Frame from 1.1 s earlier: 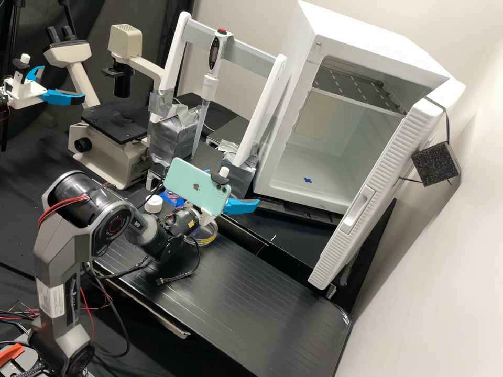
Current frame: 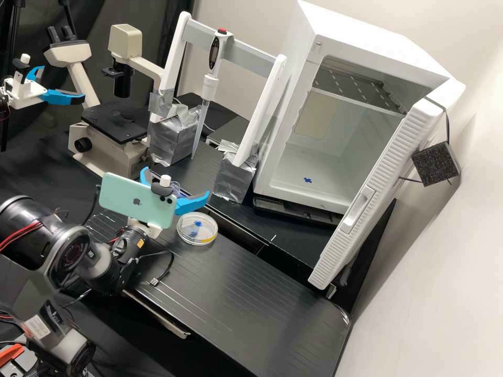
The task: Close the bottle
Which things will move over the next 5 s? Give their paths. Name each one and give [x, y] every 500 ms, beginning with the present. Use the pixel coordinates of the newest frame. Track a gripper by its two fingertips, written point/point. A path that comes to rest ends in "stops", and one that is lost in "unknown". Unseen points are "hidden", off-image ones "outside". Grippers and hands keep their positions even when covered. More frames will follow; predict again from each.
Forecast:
robot's right gripper: [208, 194]/[148, 170] [195, 201]/[135, 181] [196, 200]/[136, 181] [186, 192]/[123, 176] [170, 191]/[158, 188] [171, 190]/[159, 187] [171, 190]/[159, 187] [171, 190]/[159, 187] [171, 190]/[159, 186] [170, 190]/[158, 187] [174, 184]/[162, 180]

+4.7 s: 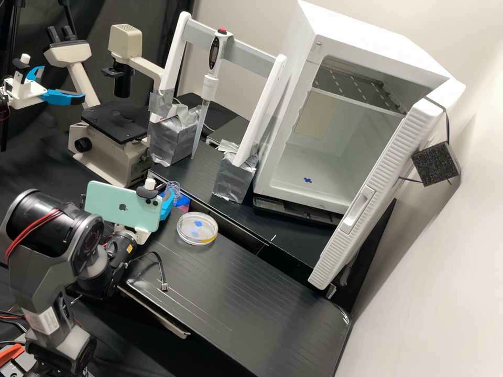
robot's right gripper: [170, 190]/[158, 187] [177, 174]/[165, 170] [186, 163]/[174, 159] [188, 171]/[176, 167] [187, 173]/[176, 169] [207, 185]/[151, 165] [206, 182]/[148, 162] [227, 182]/[171, 157] [230, 187]/[175, 161] [230, 192]/[176, 166] [231, 190]/[177, 166]

